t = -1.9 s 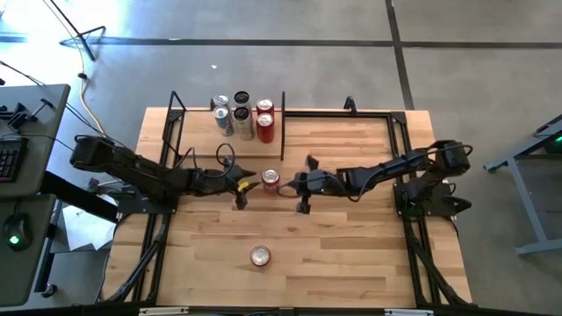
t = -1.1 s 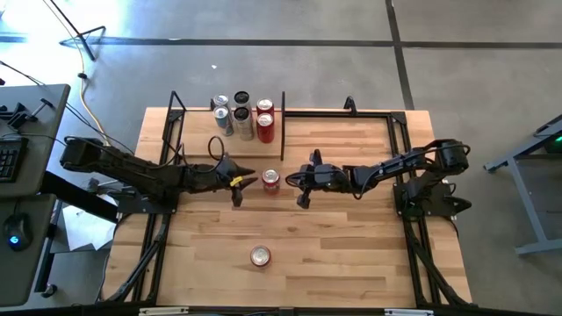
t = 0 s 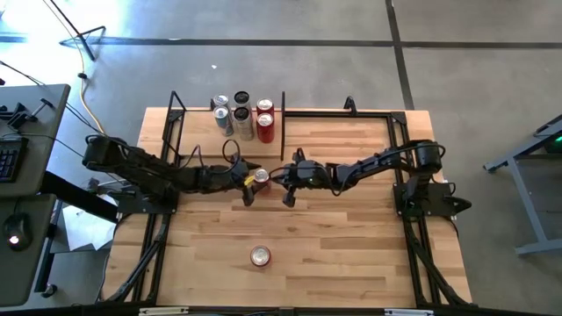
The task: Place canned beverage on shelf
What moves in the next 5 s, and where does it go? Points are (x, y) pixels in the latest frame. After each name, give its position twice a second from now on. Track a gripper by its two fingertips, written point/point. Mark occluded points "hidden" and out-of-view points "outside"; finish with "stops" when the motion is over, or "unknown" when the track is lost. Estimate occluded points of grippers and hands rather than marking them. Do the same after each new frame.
red soda can: (263, 181) (261, 180) (240, 167) (218, 154) (205, 141) (202, 134) stops
robot's left gripper: (261, 167)/(268, 183) (262, 166)/(268, 181) (245, 166)/(247, 182) (204, 136)/(216, 147) (198, 129)/(212, 138) (192, 120)/(207, 126) (193, 120)/(208, 125) (192, 119)/(209, 124) (197, 120)/(214, 126) (199, 121)/(216, 129) (194, 118)/(213, 125)

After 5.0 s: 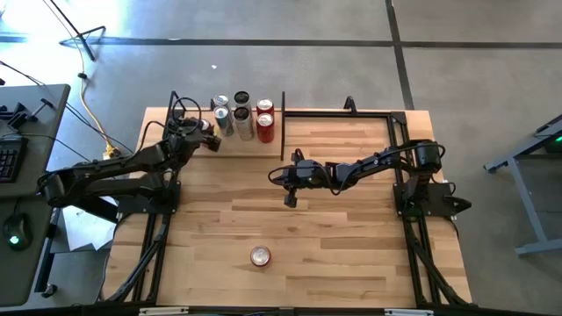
robot's left gripper: (194, 118)/(213, 125) (190, 114)/(209, 121) (216, 137)/(221, 141) (210, 143)/(210, 143) (200, 138)/(200, 138) (193, 129)/(193, 129) (207, 139)/(207, 139) (204, 138)/(204, 138) (207, 141)/(207, 141) (209, 138)/(209, 138) (205, 136)/(205, 136)

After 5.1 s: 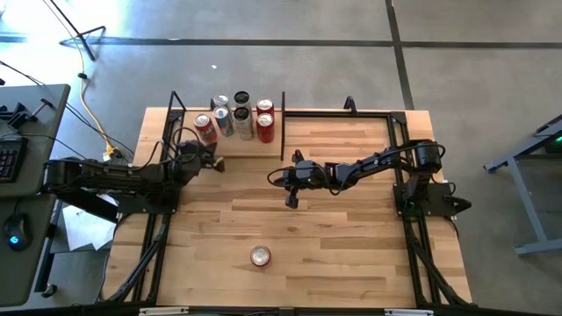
red soda can: (205, 129) (205, 126) (205, 125) (205, 124) (205, 120) (205, 119) (205, 115) stops
robot's left gripper: (215, 142)/(215, 142) (203, 134)/(203, 134) (210, 138)/(210, 138) (203, 131)/(203, 131) (200, 122)/(200, 122) (205, 121)/(205, 121) (204, 117)/(204, 117) (208, 117)/(208, 117) (234, 149)/(234, 149) (231, 172)/(231, 172) (230, 175)/(230, 175)
robot's right gripper: (274, 182)/(274, 182) (274, 182)/(274, 182) (274, 182)/(274, 182) (274, 182)/(274, 182) (274, 182)/(274, 182) (274, 182)/(274, 182) (274, 182)/(274, 182) (275, 181)/(275, 181) (273, 186)/(273, 186) (280, 206)/(280, 206) (277, 223)/(277, 223)

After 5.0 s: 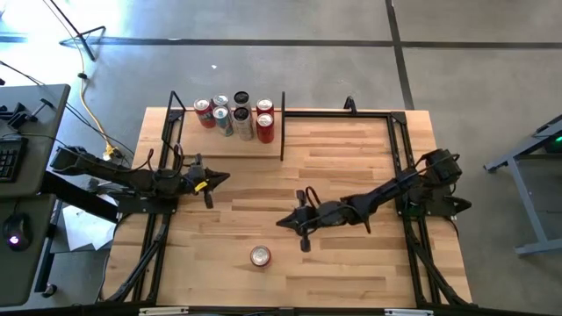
red soda can: (261, 256) (261, 256) (261, 256) (261, 256) (261, 255) (261, 252) (260, 252) (257, 253) (251, 225) (250, 192) (242, 189)
robot's right gripper: (277, 223)/(277, 223) (281, 253)/(281, 240) (274, 253)/(275, 234) (263, 262)/(265, 242) (258, 262)/(260, 242) (257, 258)/(260, 239) (257, 260)/(260, 241) (255, 257)/(255, 242) (248, 232)/(246, 217) (248, 196)/(245, 183) (250, 185)/(246, 172)

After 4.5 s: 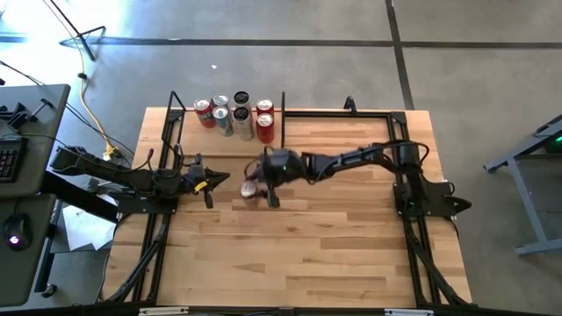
red soda can: (250, 192) (242, 189) (234, 185) (229, 183) (228, 182) (228, 181) (227, 181) (227, 181) (227, 181) (227, 180) (221, 177)
robot's left gripper: (230, 175)/(230, 175) (232, 179)/(232, 179) (231, 180)/(231, 180) (226, 177)/(226, 177) (225, 176)/(225, 176) (225, 176)/(225, 176) (222, 175)/(222, 175) (226, 169)/(230, 182) (222, 164)/(226, 181) (221, 164)/(226, 181) (217, 164)/(220, 177)
robot's right gripper: (248, 196)/(245, 183) (250, 185)/(246, 172) (237, 184)/(232, 172) (226, 181)/(221, 168) (223, 176)/(218, 162) (227, 172)/(227, 171) (263, 170)/(263, 170) (275, 170)/(275, 170) stops

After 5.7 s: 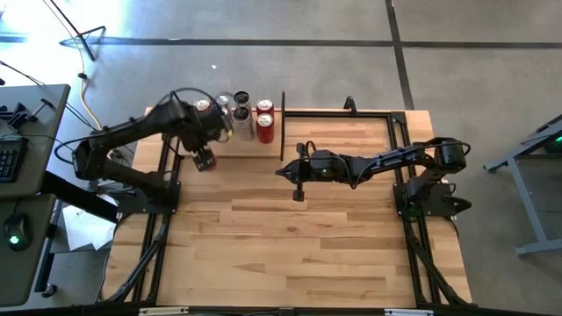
red soda can: (207, 159) (203, 136) (203, 133) (203, 131) stops
robot's left gripper: (197, 147)/(203, 159) (192, 125)/(200, 135) (196, 120)/(204, 130) (194, 119)/(203, 130) (194, 116)/(205, 129) (185, 111)/(197, 127) (195, 136)/(202, 143) (214, 140)/(214, 141) (237, 162)/(237, 162) (235, 167)/(235, 167) (233, 164)/(233, 164)
robot's right gripper: (276, 172)/(276, 172) (276, 173)/(276, 173) (276, 177)/(276, 177) (276, 177)/(276, 177) (276, 177)/(276, 177) (276, 177)/(276, 177) (276, 177)/(276, 177) (280, 178)/(280, 178) (293, 175)/(293, 175) (316, 169)/(316, 169) (337, 161)/(337, 161)

